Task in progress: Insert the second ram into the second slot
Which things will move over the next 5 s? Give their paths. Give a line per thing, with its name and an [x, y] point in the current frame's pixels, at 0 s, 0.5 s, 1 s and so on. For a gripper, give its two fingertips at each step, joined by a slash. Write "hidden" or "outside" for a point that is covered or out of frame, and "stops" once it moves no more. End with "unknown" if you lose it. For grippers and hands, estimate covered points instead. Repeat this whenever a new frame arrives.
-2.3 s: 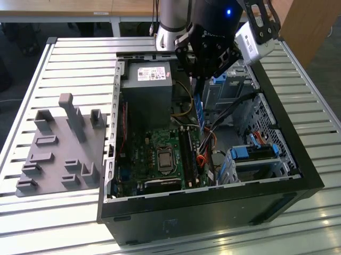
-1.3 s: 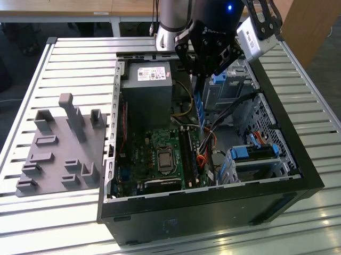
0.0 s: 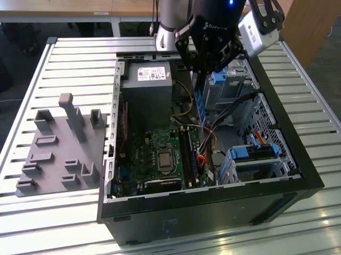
blue RAM stick: [199, 101] [199, 100] [199, 99] [200, 98] [200, 98] [199, 99] [199, 103] [198, 105] [198, 107] [197, 110] [196, 113]
black two-finger gripper: [197, 91]/[201, 91] [197, 90]/[201, 90] [197, 89]/[201, 89] [197, 88]/[201, 88] [197, 87]/[201, 87] [197, 89]/[201, 89] [196, 93]/[200, 93] [196, 95]/[200, 95] [195, 98]/[199, 98] [194, 101]/[199, 101] [194, 104]/[198, 104]

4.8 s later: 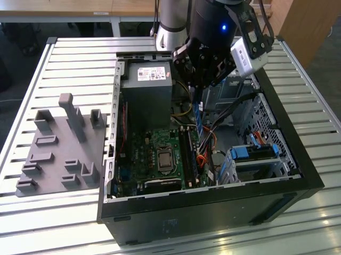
blue RAM stick: [197, 112] [196, 115] [195, 118] [195, 121] [194, 125] [193, 127] [192, 130] [192, 133] [191, 136] [191, 138] [191, 139]
black two-finger gripper: [194, 103]/[198, 103] [193, 106]/[198, 106] [193, 110]/[197, 110] [192, 113]/[196, 113] [191, 117]/[196, 117] [191, 120]/[195, 120] [190, 123]/[194, 123] [190, 126]/[193, 126] [189, 129]/[193, 129] [189, 131]/[192, 131] [189, 132]/[192, 132]

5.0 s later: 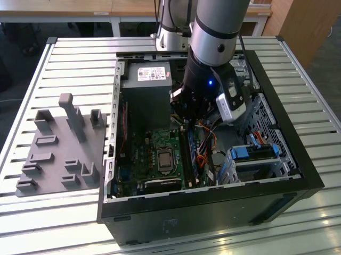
blue RAM stick: [191, 139] [190, 141] [190, 143] [190, 146] [190, 148] [189, 149] [189, 151] stops
black two-finger gripper: [189, 132]/[192, 132] [188, 134]/[192, 134] [188, 137]/[191, 137] [187, 139]/[191, 139] [187, 141]/[191, 141] [186, 143]/[190, 143] [186, 145]/[190, 145] [186, 145]/[190, 145] stops

